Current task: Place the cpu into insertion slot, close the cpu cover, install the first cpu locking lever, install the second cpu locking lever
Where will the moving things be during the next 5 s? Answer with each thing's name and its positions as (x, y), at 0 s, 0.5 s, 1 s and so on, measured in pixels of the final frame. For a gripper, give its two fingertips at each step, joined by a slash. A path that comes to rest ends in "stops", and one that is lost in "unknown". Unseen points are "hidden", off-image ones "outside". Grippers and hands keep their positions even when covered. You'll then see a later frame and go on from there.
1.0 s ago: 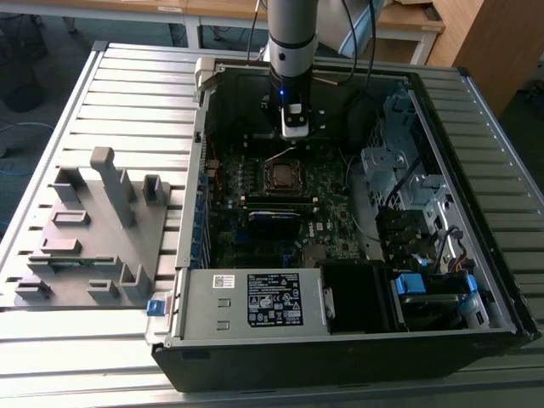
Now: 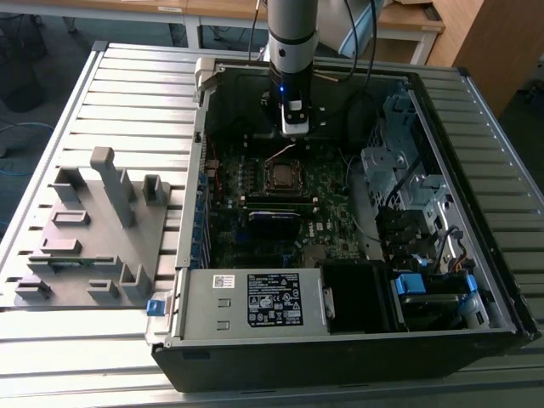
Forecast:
robot gripper: (291, 148)/(295, 148) (289, 148)/(293, 148) (287, 148)/(291, 148) (285, 148)/(289, 148) (284, 147)/(288, 147) (284, 144)/(288, 144) stops

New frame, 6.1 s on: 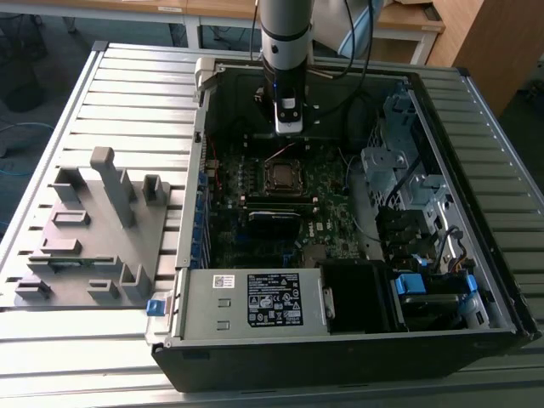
robot gripper: (285, 145)/(289, 145) (285, 147)/(290, 147) (286, 149)/(290, 149) (287, 150)/(291, 150) (287, 151)/(291, 151) (287, 152)/(291, 152) (288, 153)/(292, 153) stops

